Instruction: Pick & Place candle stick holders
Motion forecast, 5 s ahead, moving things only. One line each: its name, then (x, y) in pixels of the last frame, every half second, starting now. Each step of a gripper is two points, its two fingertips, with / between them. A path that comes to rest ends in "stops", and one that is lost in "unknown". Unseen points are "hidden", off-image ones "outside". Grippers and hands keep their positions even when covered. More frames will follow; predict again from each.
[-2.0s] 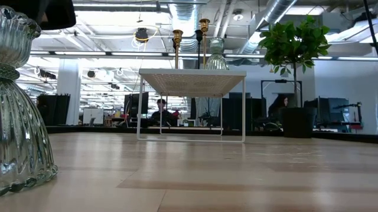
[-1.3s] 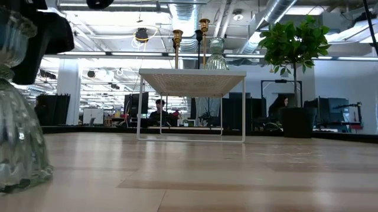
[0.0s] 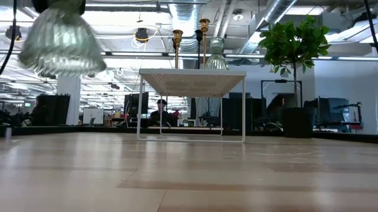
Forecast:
ribbed clear glass candle holder: (63, 28) (112, 10) (137, 20) (148, 36) (161, 44) (173, 51) (178, 56) stops
left black gripper: (79, 13)/(60, 7) outside outside (141, 24)/(146, 19) (154, 33)/(160, 29) (167, 43)/(173, 38) (172, 50)/(178, 44) (173, 50)/(180, 43) (173, 42)/(179, 37) outside outside

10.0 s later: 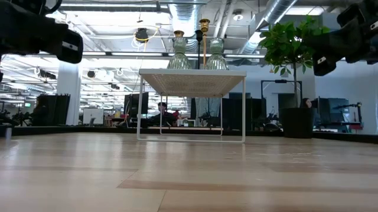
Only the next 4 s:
left black gripper: (68, 26)/(64, 25) (73, 33)/(69, 31) (77, 40)/(74, 37) (77, 42)/(74, 39) (70, 36)/(67, 34) (63, 31)/(60, 29) (79, 41)/(77, 38) (92, 49)/(90, 46) (92, 49)/(91, 47)

